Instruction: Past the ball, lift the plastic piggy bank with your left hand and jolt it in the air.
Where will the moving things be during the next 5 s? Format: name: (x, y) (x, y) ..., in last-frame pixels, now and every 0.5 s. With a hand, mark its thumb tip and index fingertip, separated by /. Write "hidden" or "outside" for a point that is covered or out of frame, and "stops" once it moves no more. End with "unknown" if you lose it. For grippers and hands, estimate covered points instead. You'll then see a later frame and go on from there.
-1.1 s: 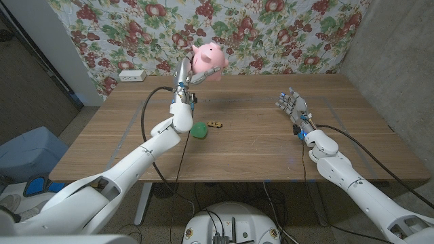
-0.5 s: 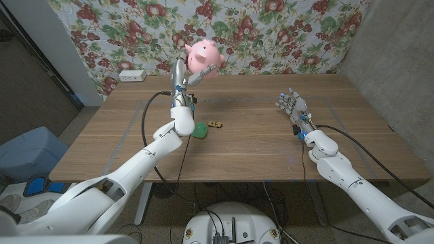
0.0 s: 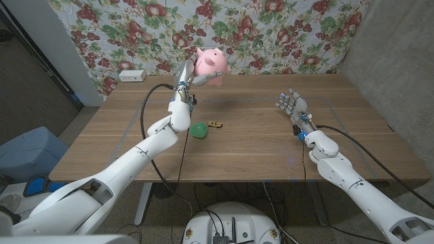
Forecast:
pink plastic piggy bank: (210, 65) (217, 76) (219, 80) (220, 84) (223, 88) (228, 95) (231, 103) (234, 108) stops
left robot hand: (222, 73)/(205, 57) (227, 83)/(215, 65) (227, 88)/(217, 69) (228, 91)/(219, 72) (231, 97)/(223, 77) (235, 104)/(230, 83) (238, 111)/(235, 91) (240, 117)/(238, 97) (240, 120)/(239, 100) stops

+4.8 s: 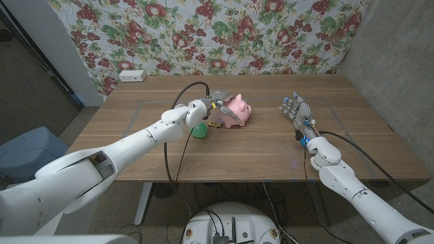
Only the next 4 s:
pink plastic piggy bank: (235, 112) (235, 111) (237, 109) (242, 106) stops
left robot hand: (240, 121)/(239, 100) (241, 120)/(239, 98) (243, 114)/(239, 94) (242, 105)/(237, 87) (243, 102)/(237, 81) (239, 92)/(231, 70) (232, 80)/(221, 67) (220, 74)/(211, 69) (214, 73)/(205, 71)
right robot hand: (294, 92)/(285, 98) (294, 91)/(285, 97) (294, 91)/(284, 96) (293, 91)/(284, 96) (292, 90)/(283, 96) (292, 90)/(283, 95) (291, 88)/(282, 94) (289, 85)/(281, 91) (288, 82)/(280, 87)

